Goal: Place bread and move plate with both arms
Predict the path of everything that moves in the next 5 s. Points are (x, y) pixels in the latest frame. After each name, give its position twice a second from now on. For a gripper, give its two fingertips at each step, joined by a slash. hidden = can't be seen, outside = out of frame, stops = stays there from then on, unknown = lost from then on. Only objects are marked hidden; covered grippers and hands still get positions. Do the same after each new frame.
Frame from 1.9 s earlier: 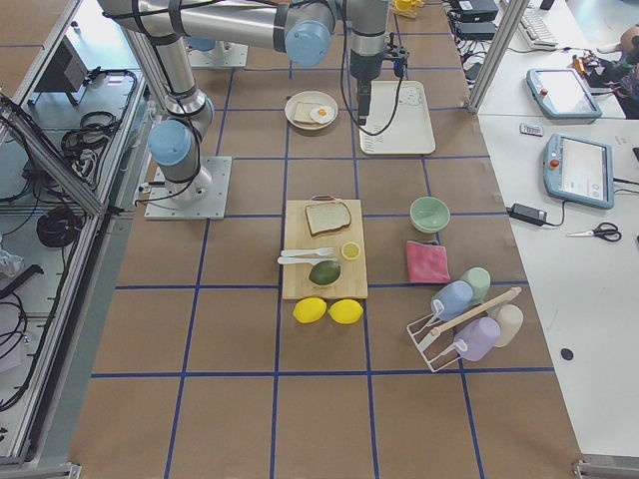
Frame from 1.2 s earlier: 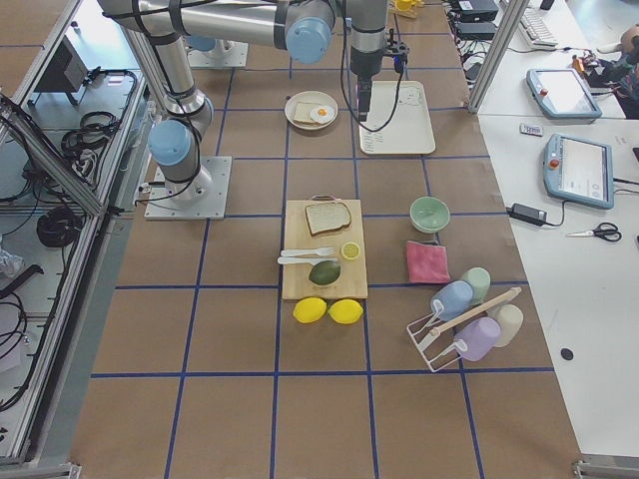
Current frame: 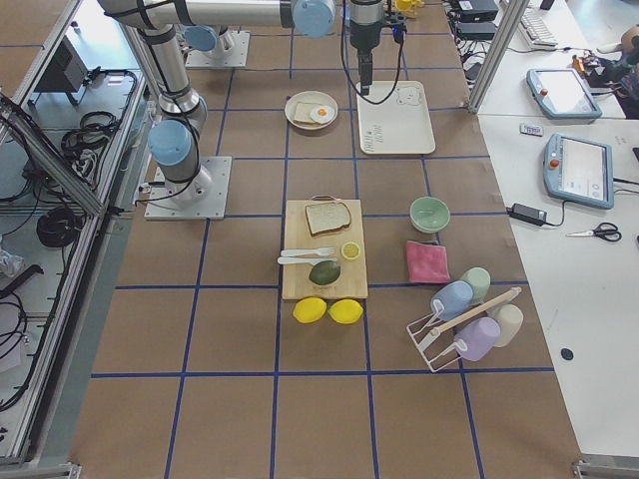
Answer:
white bread slice with brown crust: (327, 218) (327, 218) (327, 218) (327, 218) (327, 218) (327, 218) (327, 218) (328, 218) (329, 221) (329, 223) (337, 209)
robot's right gripper: (363, 76)/(365, 95) (363, 76)/(365, 95) (363, 76)/(365, 95) (353, 81)/(355, 100) (342, 116)/(341, 137) (328, 165)/(327, 188) (324, 187)/(324, 208) (327, 196)/(327, 217) (327, 205)/(326, 216) (329, 209)/(329, 212) (334, 209)/(334, 209)

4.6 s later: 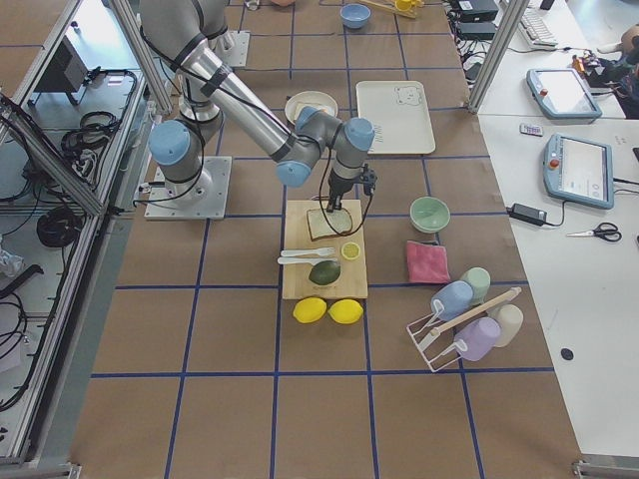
white bread slice with brown crust: (329, 224) (338, 207) (346, 190) (350, 160) (345, 129) (331, 114) (318, 103) (311, 103) stops
robot's right gripper: (330, 211)/(330, 211) (334, 208)/(334, 208) (345, 188)/(345, 189) (354, 143)/(354, 144) (346, 109)/(346, 109) (329, 93)/(329, 94) (320, 91)/(320, 91) (311, 92)/(310, 93) (311, 93)/(311, 93) (317, 88)/(313, 94) (343, 79)/(336, 93)

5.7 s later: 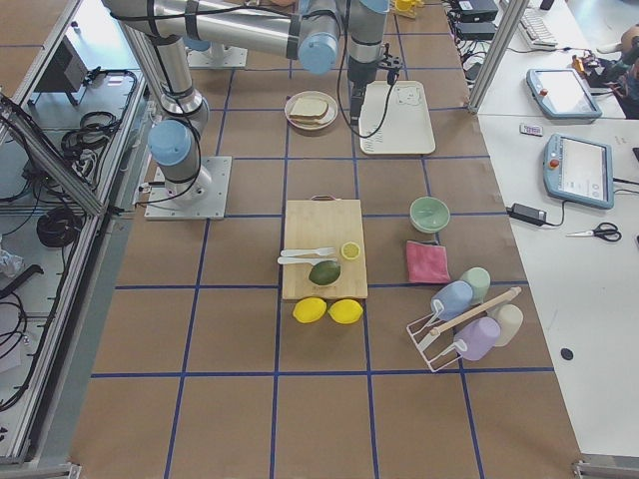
white bread slice with brown crust: (310, 108) (310, 108) (310, 108) (310, 108) (310, 108) (310, 108) (310, 108) (312, 109) (314, 109) (317, 107) (323, 102)
round cream plate with bread and fried egg: (312, 111) (312, 111) (312, 111) (312, 111) (312, 111) (312, 111) (312, 111) (314, 111) (316, 112) (320, 109) (326, 103)
robot's left gripper: (342, 4)/(345, 17) (331, 42)/(334, 56) (317, 62)/(318, 77) (316, 75)/(317, 87) (318, 80)/(318, 92) (315, 83)/(316, 94) (311, 87)/(311, 96) (312, 95)/(312, 96) (315, 93)/(315, 94) (317, 91)/(317, 92) (319, 89)/(319, 89)
robot's right gripper: (359, 106)/(355, 124) (318, 85)/(312, 104) (304, 73)/(297, 92) (309, 55)/(303, 76) (307, 59)/(301, 78) (317, 61)/(311, 82) (344, 71)/(341, 91) stops

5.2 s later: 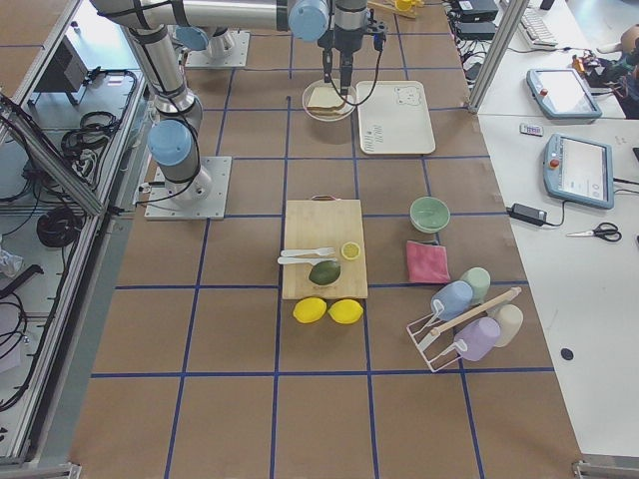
white bread slice with brown crust: (326, 99) (351, 94) (376, 89) (385, 94) (394, 99) (398, 101) (398, 102) stops
round cream plate with bread and fried egg: (329, 100) (354, 95) (378, 91) (387, 96) (396, 100) (400, 102) (400, 104) (400, 105) stops
robot's left gripper: (325, 83)/(326, 83) (346, 70)/(347, 71) (372, 74)/(372, 74) (386, 79)/(386, 79) (387, 83)/(387, 83) (385, 87)/(386, 87) (390, 87)/(390, 87) (391, 88)/(391, 88) (389, 88)/(392, 90) (388, 64)/(396, 70) (375, 19)/(378, 30)

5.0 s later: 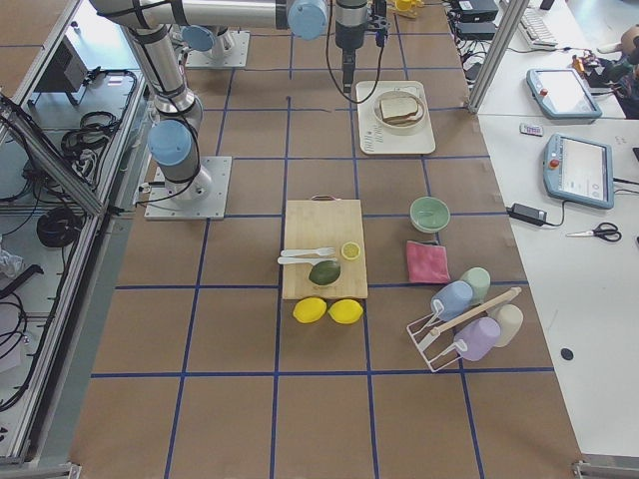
robot's left gripper: (376, 22)/(380, 33) outside outside stops

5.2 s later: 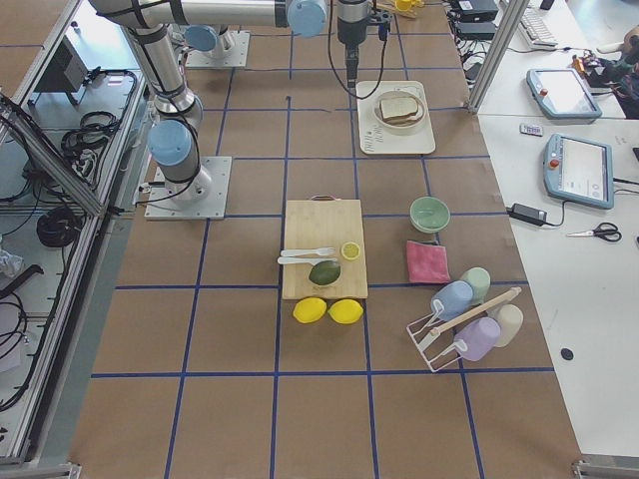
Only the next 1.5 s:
robot's right gripper: (352, 68)/(351, 87) (346, 60)/(346, 80) stops

